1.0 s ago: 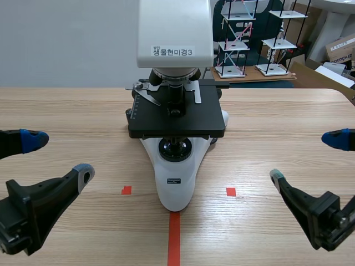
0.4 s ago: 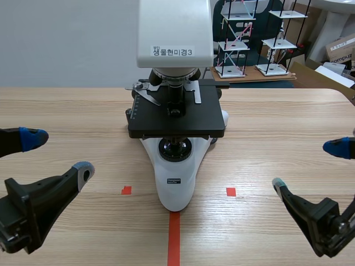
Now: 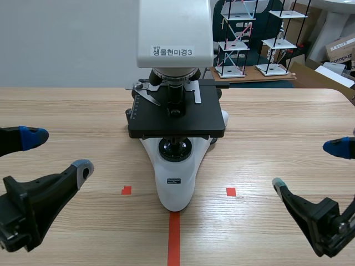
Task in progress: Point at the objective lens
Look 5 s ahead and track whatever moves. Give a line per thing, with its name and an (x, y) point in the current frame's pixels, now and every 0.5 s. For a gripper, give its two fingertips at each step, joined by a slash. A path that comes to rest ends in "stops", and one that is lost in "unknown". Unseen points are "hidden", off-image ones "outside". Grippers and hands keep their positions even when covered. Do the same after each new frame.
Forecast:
robot's left gripper: (47, 139)/(82, 161) (83, 124)/(83, 124) (113, 113)/(113, 113) (140, 109)/(140, 109) (156, 106)/(156, 106) (155, 112)/(155, 112) (162, 111)/(162, 111) (163, 108)/(163, 108) stops

